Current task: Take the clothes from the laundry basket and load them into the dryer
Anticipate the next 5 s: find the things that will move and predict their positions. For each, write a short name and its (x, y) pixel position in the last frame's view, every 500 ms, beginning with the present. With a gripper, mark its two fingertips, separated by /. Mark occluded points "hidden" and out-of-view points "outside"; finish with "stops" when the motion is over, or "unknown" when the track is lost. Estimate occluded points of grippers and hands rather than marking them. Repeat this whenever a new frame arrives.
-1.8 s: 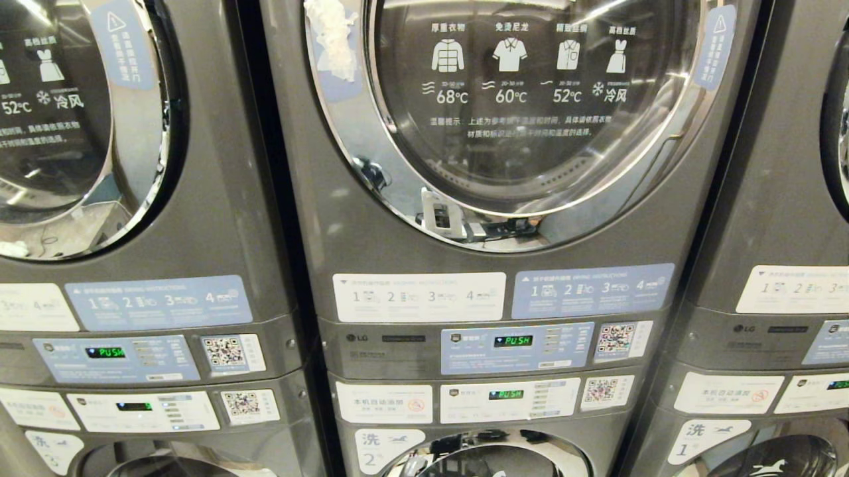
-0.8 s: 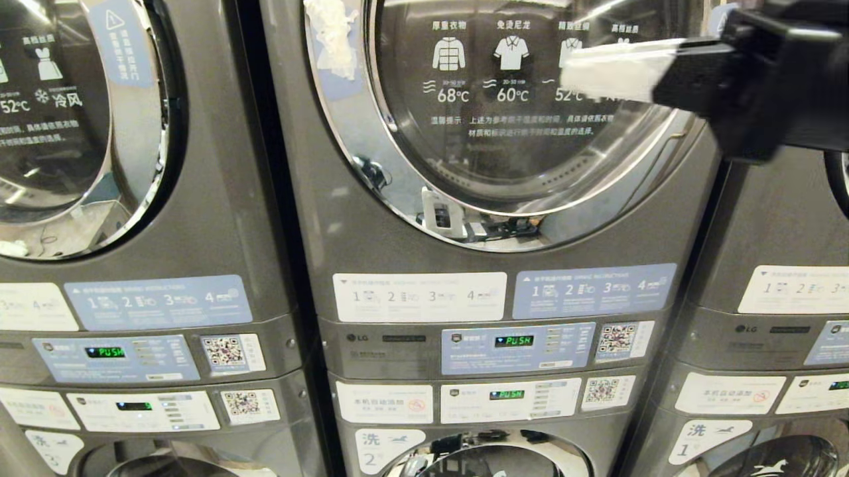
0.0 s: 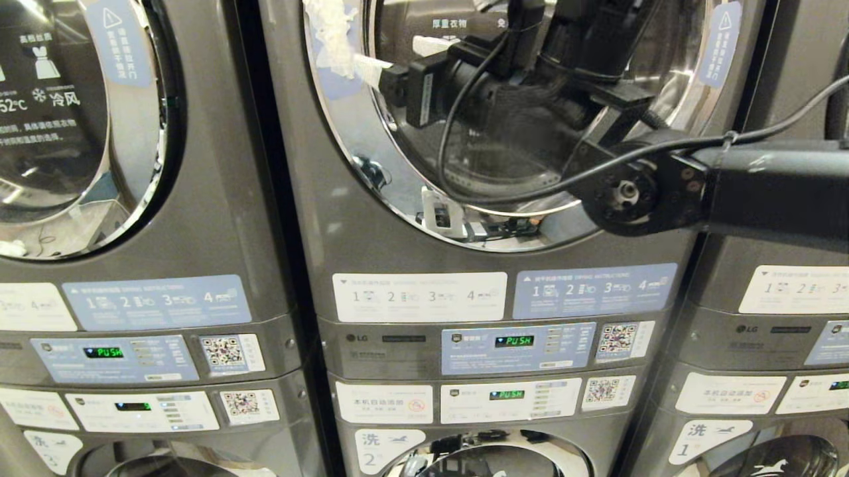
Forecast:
right gripper: (350, 62)/(413, 44) (335, 107)/(399, 87) (333, 122)/(395, 101) (332, 135)/(392, 113) (330, 143)/(388, 120) (328, 147)/(385, 122) (327, 150)/(374, 127) (314, 143)/(347, 129) (302, 96)/(342, 85) (320, 54)/(368, 35) (350, 80)/(399, 52)

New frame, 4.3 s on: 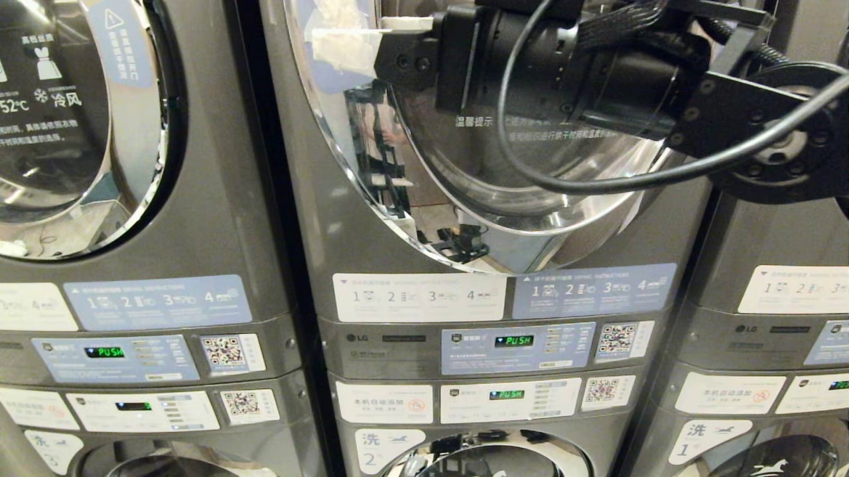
round glass dryer door: (520, 44) (524, 45) (528, 46) (527, 46) (525, 46) (522, 45) (521, 45) (520, 44) (521, 45) (541, 52) (591, 66)
right gripper: (310, 45)/(358, 29) (340, 72)/(389, 46) (370, 98)/(419, 64) (363, 131)/(412, 83) (359, 148)/(408, 95) (351, 152)/(402, 99) (342, 146)/(395, 96) (341, 140)/(395, 95) (340, 148)/(400, 104) (432, 191)/(457, 126) (612, 248)/(574, 141)

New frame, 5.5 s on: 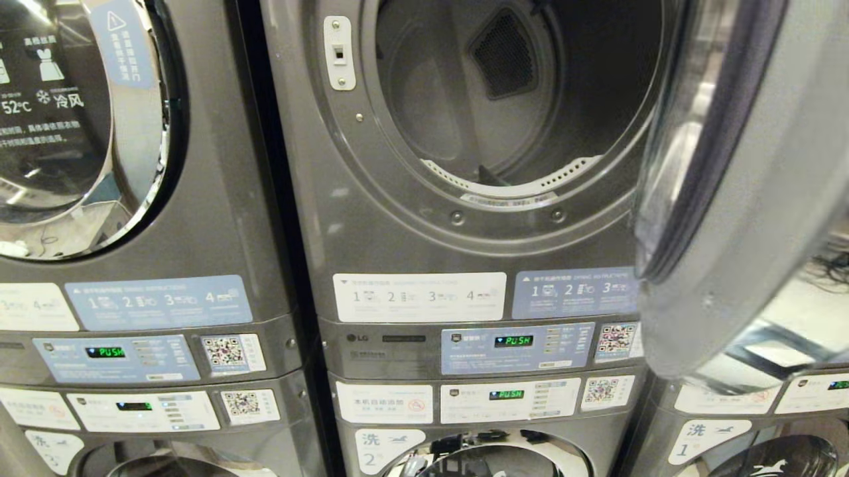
round glass dryer door: (759, 126) (786, 153) (787, 155) (788, 156) (788, 156) (788, 156) (788, 156) (788, 156) (787, 156) (755, 131) (705, 115)

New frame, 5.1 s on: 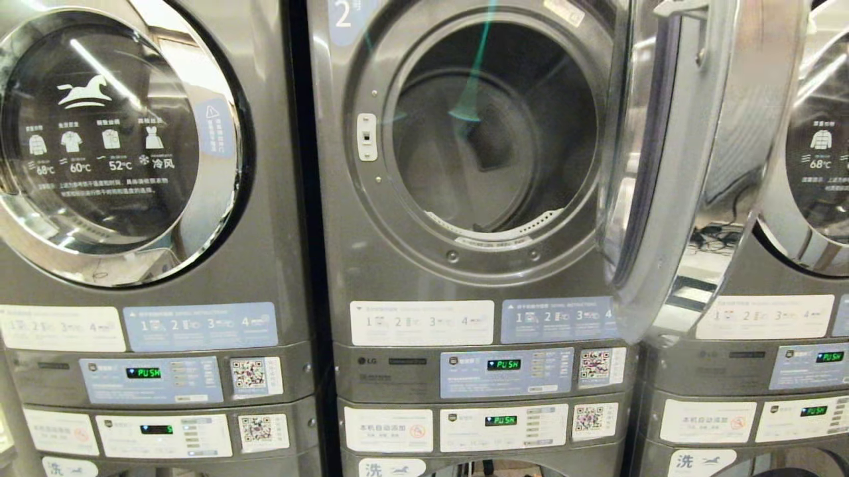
round glass dryer door: (698, 113) (693, 113) (692, 113) (692, 113) (692, 113) (694, 113) (726, 116) (769, 123) (782, 129) (779, 134) (777, 135)
left gripper: outside outside outside outside (417, 122)/(412, 106) (586, 126)/(582, 112) (761, 150)/(759, 136) outside outside (490, 205)/(486, 196) (304, 250)/(300, 242)

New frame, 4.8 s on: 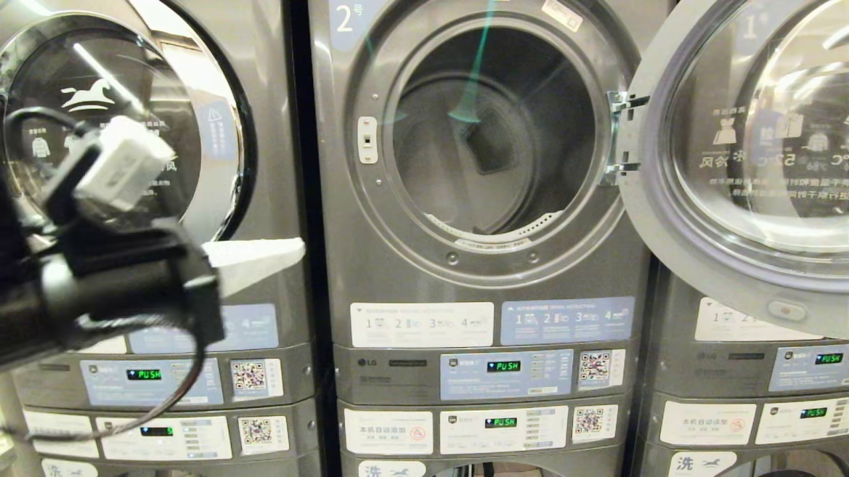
round glass dryer door: (777, 135) (777, 135) (777, 135) (777, 135) (777, 135) (779, 130) (790, 106) (800, 86) (807, 83) (814, 81) (817, 78)

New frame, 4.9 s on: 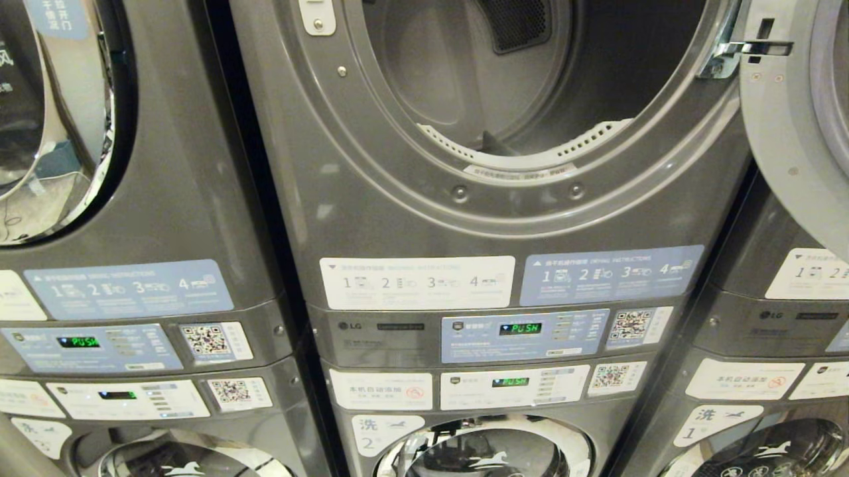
round glass dryer door: (817, 78) (819, 77) (820, 74) (821, 71) (823, 68) (824, 63) (825, 51) (826, 42) hidden hidden hidden

